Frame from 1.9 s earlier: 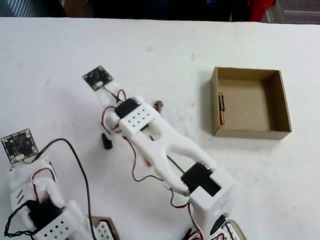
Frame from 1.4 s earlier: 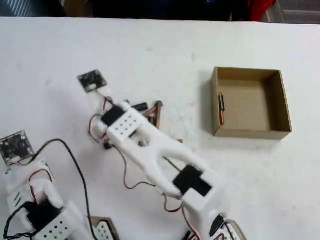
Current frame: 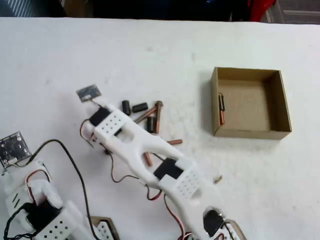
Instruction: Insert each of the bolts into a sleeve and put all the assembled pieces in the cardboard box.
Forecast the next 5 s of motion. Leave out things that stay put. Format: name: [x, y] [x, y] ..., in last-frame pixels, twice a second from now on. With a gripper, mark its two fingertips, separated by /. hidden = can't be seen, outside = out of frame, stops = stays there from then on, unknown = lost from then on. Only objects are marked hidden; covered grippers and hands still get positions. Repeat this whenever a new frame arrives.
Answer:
black sleeve: [106, 147] [121, 137] [152, 118] [171, 115] [176, 123] [175, 129] [175, 129] [175, 129] [176, 128] [186, 119] hidden
right gripper: [104, 148]/[111, 143] [118, 138]/[125, 133] [148, 120]/[156, 115] [167, 117]/[175, 111] [172, 124]/[179, 119] [171, 130]/[179, 125] [171, 130]/[181, 125] [171, 130]/[181, 125] [172, 130]/[180, 125] [182, 120]/[190, 115] [200, 126]/[208, 121]

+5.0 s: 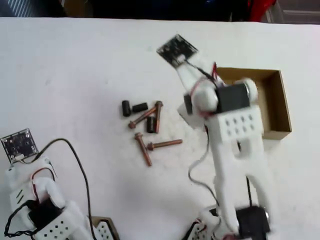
left gripper: [31, 162]/[34, 161] [49, 150]/[51, 150] [57, 128]/[60, 130] [90, 122]/[94, 124] [124, 116]/[128, 119] [146, 111]/[152, 115] [151, 109]/[160, 114] [156, 107]/[167, 113] [155, 107]/[167, 112] [153, 107]/[166, 111] [152, 107]/[164, 110]
right gripper: [200, 126]/[208, 121] [194, 130]/[202, 125] [202, 133]/[210, 130] [200, 137]/[209, 134] [198, 141]/[207, 138] [201, 143]/[210, 141] [212, 144]/[221, 142] [223, 144]/[232, 144] stops

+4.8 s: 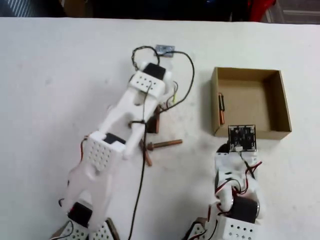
black sleeve: hidden hidden hidden hidden hidden hidden hidden hidden [178, 136] [170, 125] [161, 129]
copper bolt: [158, 117] [158, 117] [158, 117] [159, 117] [160, 116] [160, 112] [159, 109] [149, 109] [116, 121] hidden hidden
left gripper: [152, 107]/[165, 110] [152, 107]/[163, 110] [153, 110]/[163, 112] [155, 110]/[163, 112] [157, 109]/[163, 110] [158, 106]/[163, 108] [158, 103]/[163, 105] [149, 101]/[154, 104] [122, 109]/[127, 113] [118, 96]/[125, 99] [114, 92]/[124, 96]
right gripper: [225, 144]/[234, 143] [225, 144]/[234, 143] [225, 144]/[234, 143] [225, 144]/[234, 143] [222, 144]/[231, 143] [216, 145]/[225, 143] [210, 145]/[219, 143] [195, 146]/[204, 143] [173, 136]/[182, 131] [163, 124]/[174, 118] [154, 128]/[164, 121]

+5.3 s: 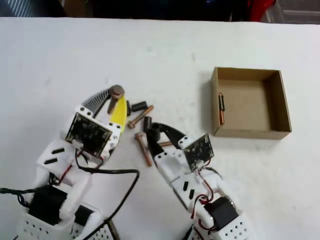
copper bolt: [114, 98] [123, 94] [131, 91] [136, 93] [150, 102] [149, 101] [145, 98] [147, 101] [149, 104] [151, 109] [152, 115]
left gripper: [112, 90]/[123, 95] [119, 88]/[131, 93] [126, 85]/[139, 91] [130, 88]/[143, 93] [145, 97]/[158, 104] [144, 96]/[157, 103] [141, 93]/[152, 98] [143, 96]/[154, 101] [145, 100]/[157, 104] [147, 104]/[158, 109] [148, 110]/[159, 115]

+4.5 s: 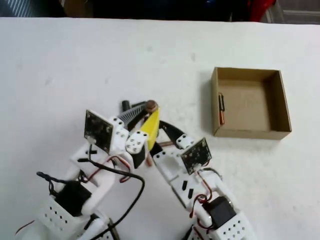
black sleeve: [154, 130] [155, 130] [155, 130] [155, 130] [156, 131] [158, 134] [179, 128] [206, 123] [227, 102] [240, 88] hidden
copper bolt: [151, 109] [152, 115] [154, 121] [155, 126] [156, 128] [158, 130] [179, 124] [206, 119] [227, 99] [240, 88] [236, 98]
left gripper: [147, 104]/[158, 109] [148, 110]/[159, 115] [148, 113]/[163, 120] [144, 110]/[172, 123] [125, 95]/[154, 104] [64, 82]/[70, 84] [64, 98]/[67, 99] [76, 114]/[79, 115] [79, 119]/[82, 120] stops
right gripper: [148, 128]/[158, 121] [149, 128]/[159, 121] [149, 128]/[160, 121] [149, 128]/[160, 121] [150, 129]/[161, 122] [152, 132]/[164, 125] [172, 125]/[185, 120] [198, 117]/[213, 114] [219, 98]/[233, 96] [235, 85]/[246, 84] [232, 92]/[242, 91]

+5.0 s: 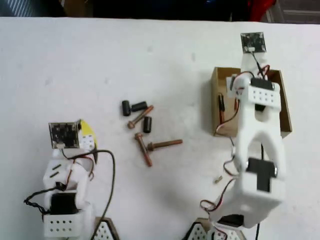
copper bolt: [237, 97] [232, 102] [229, 104] [229, 104] [228, 104] [228, 104] [228, 104] hidden [228, 104] stops
left gripper: [79, 119]/[82, 120] [79, 119]/[82, 120] [79, 119]/[82, 120] [79, 121]/[82, 122] [81, 128]/[85, 129] [85, 140]/[88, 141] [83, 150]/[86, 151] [76, 154]/[79, 154] stops
right gripper: [233, 92]/[242, 91] [228, 97]/[237, 96] [224, 101]/[234, 98] [224, 100]/[236, 97] [227, 94]/[240, 92] [228, 85]/[242, 82] [204, 90]/[217, 85] [174, 105]/[186, 99] [154, 115]/[166, 110] [140, 121]/[152, 116] [131, 125]/[143, 121]

